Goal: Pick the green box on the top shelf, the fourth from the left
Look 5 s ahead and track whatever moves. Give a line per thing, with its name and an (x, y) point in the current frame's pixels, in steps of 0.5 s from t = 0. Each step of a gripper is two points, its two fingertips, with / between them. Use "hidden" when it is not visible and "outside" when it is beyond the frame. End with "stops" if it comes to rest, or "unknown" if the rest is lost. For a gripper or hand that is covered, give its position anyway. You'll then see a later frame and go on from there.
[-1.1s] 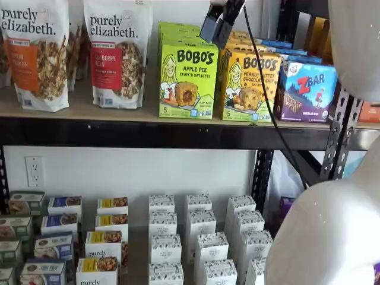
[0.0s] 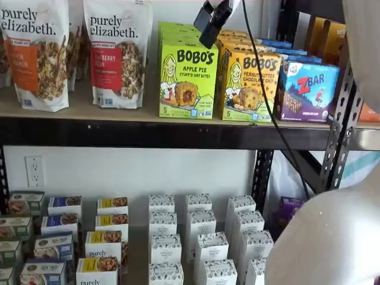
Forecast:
robot gripper: (205, 47)/(198, 30) (202, 47)/(197, 29) (204, 47)/(198, 29) (205, 48)/(200, 31) (208, 55)/(202, 38) (208, 62)/(203, 44) (208, 68)/(203, 49) (210, 72)/(204, 53) (211, 75)/(204, 56) stops

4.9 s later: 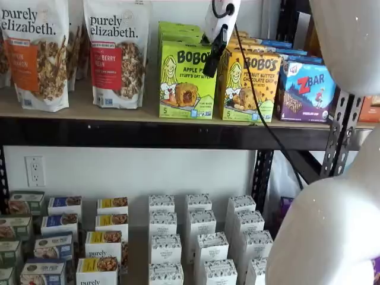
green Bobo's apple pie box: (188, 80) (188, 80) (189, 81) (189, 81) (189, 81) (189, 80) (189, 78) (189, 77) (194, 68) (210, 67) (227, 80)
robot gripper: (208, 77)/(203, 58) (207, 77)/(204, 61) (205, 76)/(203, 64) (204, 76)/(202, 65) (204, 76)/(202, 65) (204, 74)/(202, 63) (204, 72)/(202, 62) (204, 71)/(202, 60) (211, 62)/(208, 51) (226, 59)/(223, 49) (245, 71)/(241, 59)

